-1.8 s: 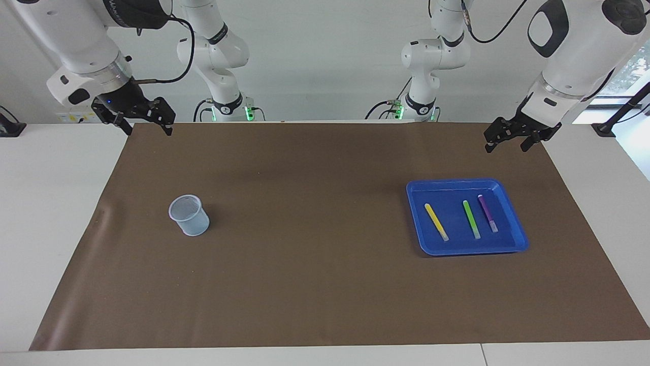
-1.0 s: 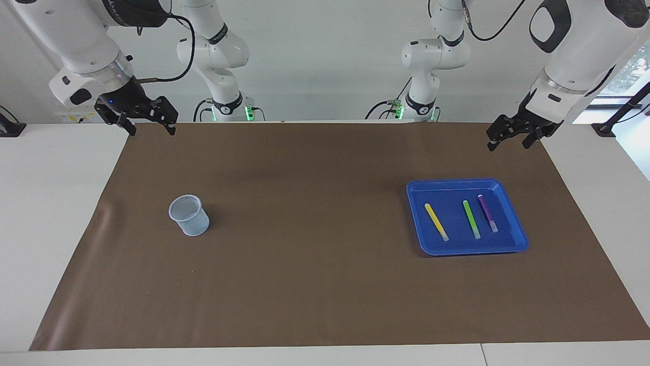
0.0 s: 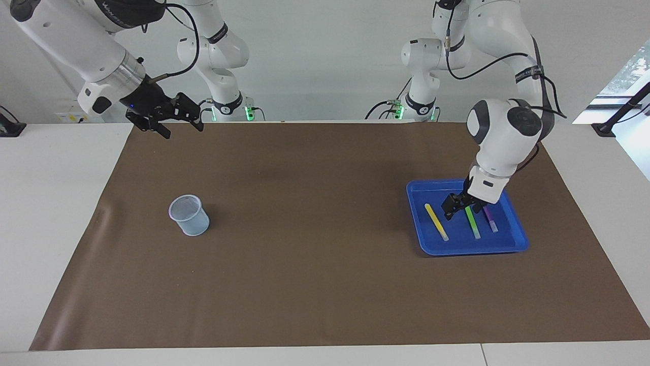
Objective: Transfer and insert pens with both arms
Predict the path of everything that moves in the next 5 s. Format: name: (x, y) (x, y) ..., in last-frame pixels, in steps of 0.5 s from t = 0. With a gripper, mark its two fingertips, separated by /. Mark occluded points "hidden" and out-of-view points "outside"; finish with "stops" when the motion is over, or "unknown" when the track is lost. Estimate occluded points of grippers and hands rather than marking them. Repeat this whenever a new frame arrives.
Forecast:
yellow pen: (437, 222) (437, 222) (438, 222) (442, 221) (440, 201) (398, 192) (359, 188) (333, 178) (318, 171) (313, 170) (306, 169)
robot's left gripper: (449, 217)/(475, 211) (437, 227)/(460, 221) (432, 226)/(448, 222) (439, 225)/(443, 224) (446, 204)/(450, 202) (402, 195)/(404, 191) (349, 192)/(350, 188) (323, 179)/(324, 175) (317, 175)/(318, 171) stops
robot's right gripper: (170, 136)/(201, 129) (184, 135)/(212, 126) (198, 134)/(220, 123) (216, 130)/(233, 122) (253, 132)/(270, 124) (276, 148)/(291, 139) (294, 153)/(309, 145) (298, 161)/(313, 154) (300, 162)/(313, 157) (306, 163)/(309, 162) (306, 162)/(310, 161)

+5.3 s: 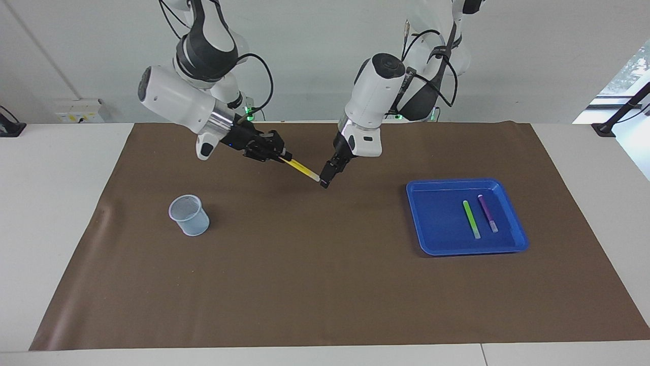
yellow pen: (301, 169) (214, 180) (175, 192) (178, 205) (183, 206) (185, 218) stops
green pen: (471, 220) (471, 220) (471, 220) (471, 220) (471, 220) (473, 217) (464, 200) (415, 191) (360, 185) (327, 177) (321, 174)
robot's left gripper: (324, 186)/(337, 172) (361, 201)/(384, 192) (416, 210)/(443, 210) (459, 216)/(486, 220) (459, 220)/(480, 224) (469, 220)/(473, 220) (462, 201)/(467, 200) (412, 193)/(415, 190) (359, 191)/(359, 187) (327, 182)/(327, 178) (320, 178)/(321, 174)
robot's right gripper: (289, 161)/(293, 158) (204, 172)/(211, 169) (160, 187)/(168, 183) (171, 200)/(178, 196) (174, 198)/(180, 194) (165, 202)/(189, 189) (201, 186)/(228, 167) (248, 169)/(267, 156) (287, 167)/(300, 159) (298, 165)/(309, 160) (306, 164)/(314, 160)

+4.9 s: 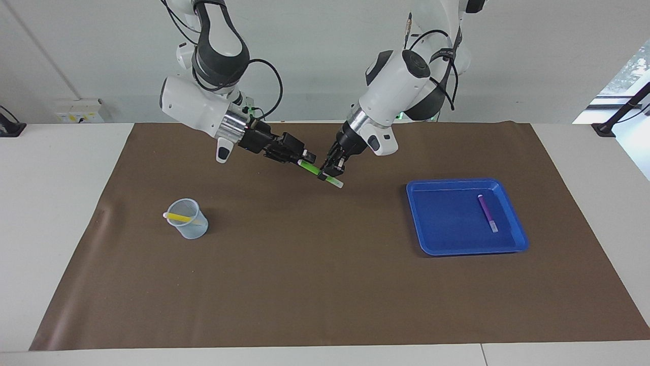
green pen: (321, 174) (322, 175) (322, 174) (262, 172) (196, 183) (189, 194) (183, 205) (181, 216) stops
purple pen: (487, 213) (487, 213) (487, 213) (487, 213) (487, 213) (487, 213) (487, 213) (486, 213) (470, 204) (420, 193) (378, 188)
robot's left gripper: (321, 178)/(321, 174) (322, 179)/(322, 175) (327, 185)/(330, 176) (360, 201)/(376, 186) (430, 210)/(455, 205) (476, 211)/(503, 212) (474, 215)/(500, 217) (483, 217)/(488, 218) (464, 206)/(468, 205) (420, 198)/(423, 196) (375, 200)/(376, 197)
robot's right gripper: (305, 164)/(314, 159) (308, 165)/(311, 164) (306, 164)/(309, 163) (251, 160)/(255, 158) (169, 176)/(175, 172) (158, 196)/(164, 192) (166, 197)/(171, 193) (158, 200)/(180, 186) (191, 187)/(218, 167) (240, 167)/(263, 153) (276, 164)/(294, 154)

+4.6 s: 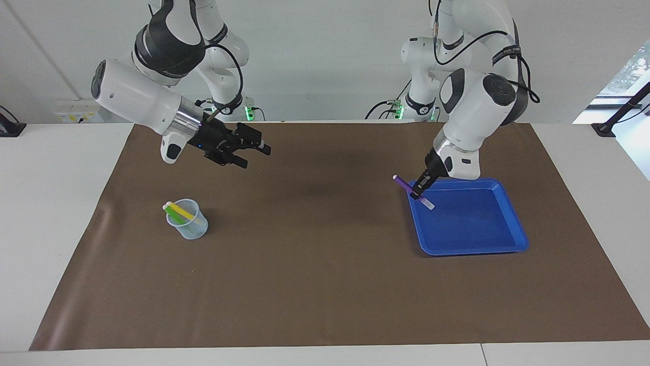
purple pen: (413, 192) (373, 188) (333, 184) (323, 181) (321, 179) (317, 177) (292, 174) (226, 175) (185, 188) (183, 201) (184, 211)
robot's left gripper: (415, 198)/(418, 195) (370, 199)/(372, 196) (331, 189)/(332, 186) (321, 184)/(322, 181) (322, 183)/(323, 180) (321, 182)/(323, 178) (347, 190)/(364, 178) (406, 193)/(431, 188) (457, 173)/(485, 173) (484, 147)/(517, 148) (482, 140)/(514, 142)
robot's right gripper: (245, 166)/(267, 153) (279, 163)/(297, 154) (304, 163)/(319, 157) (304, 166)/(316, 162) (307, 169)/(313, 167) (309, 167)/(312, 166) (275, 162)/(278, 161) (197, 162)/(203, 160) (174, 182)/(180, 179) (171, 187)/(177, 184) (160, 191)/(180, 181)

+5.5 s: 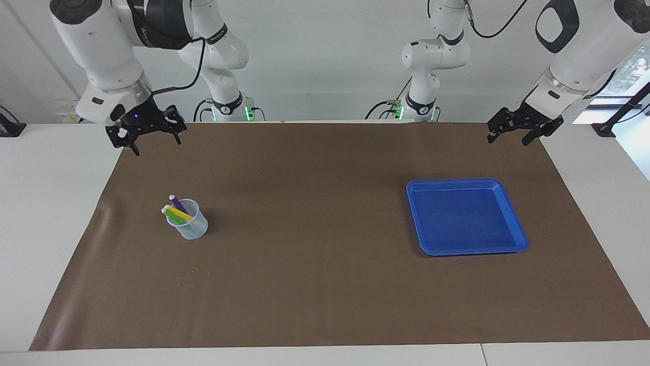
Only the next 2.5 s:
robot's right gripper: (138, 151)/(177, 141) (132, 133)/(172, 129) stops

